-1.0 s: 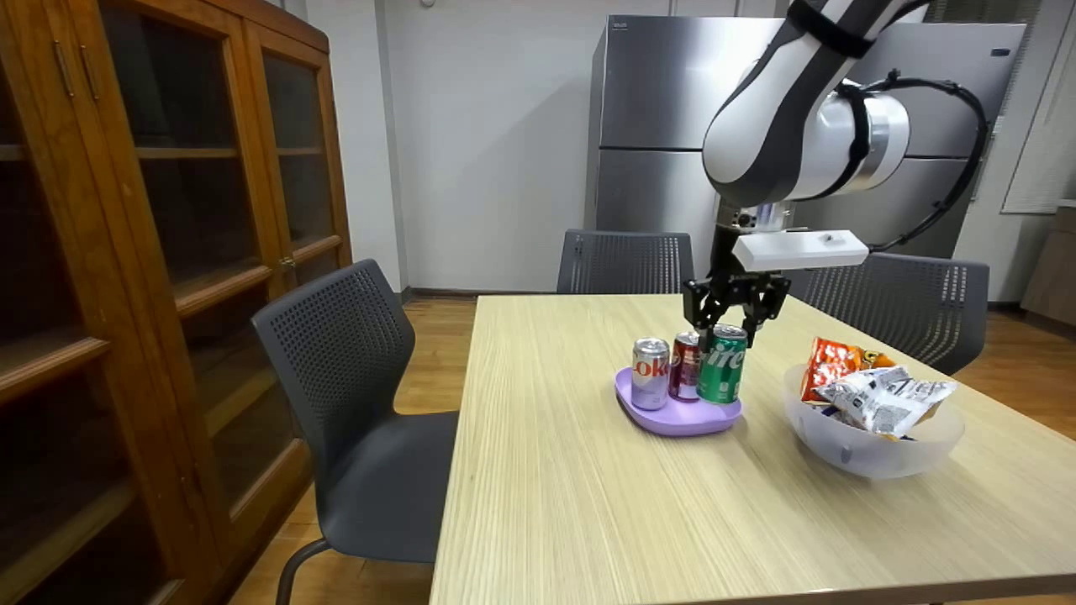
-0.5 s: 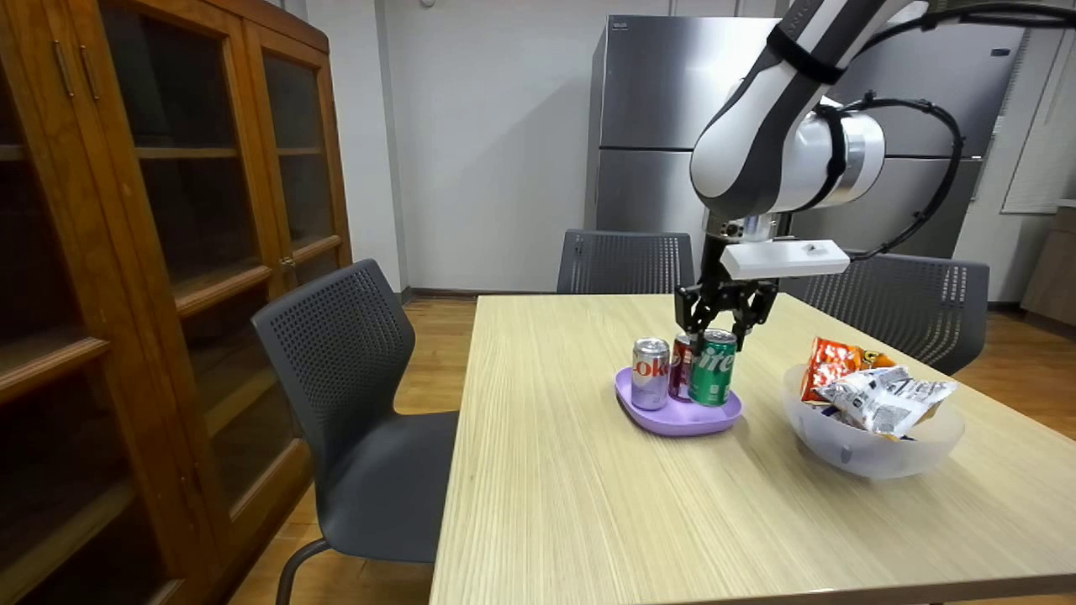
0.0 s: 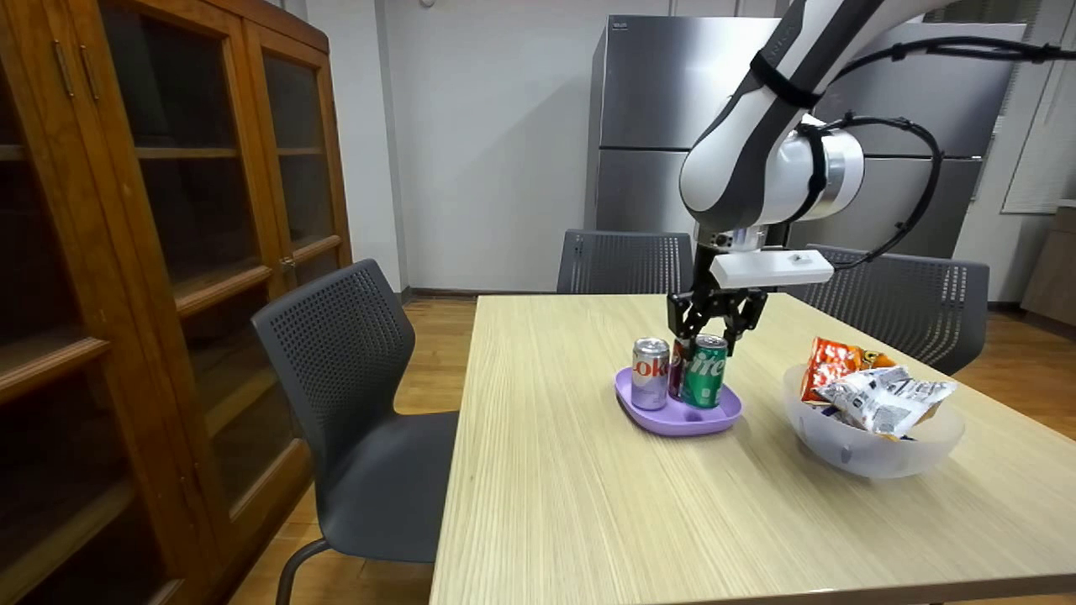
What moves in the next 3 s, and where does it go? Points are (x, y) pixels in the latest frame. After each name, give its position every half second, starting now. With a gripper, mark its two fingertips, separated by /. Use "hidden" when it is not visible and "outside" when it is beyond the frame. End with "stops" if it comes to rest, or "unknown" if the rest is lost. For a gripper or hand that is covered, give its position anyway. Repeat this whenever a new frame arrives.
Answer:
gripper: (723, 353)/(689, 359) (719, 357)/(685, 363) (716, 363)/(683, 369) (723, 353)/(675, 361) (725, 338)/(675, 345) (729, 305)/(678, 310) (730, 308)/(678, 313)

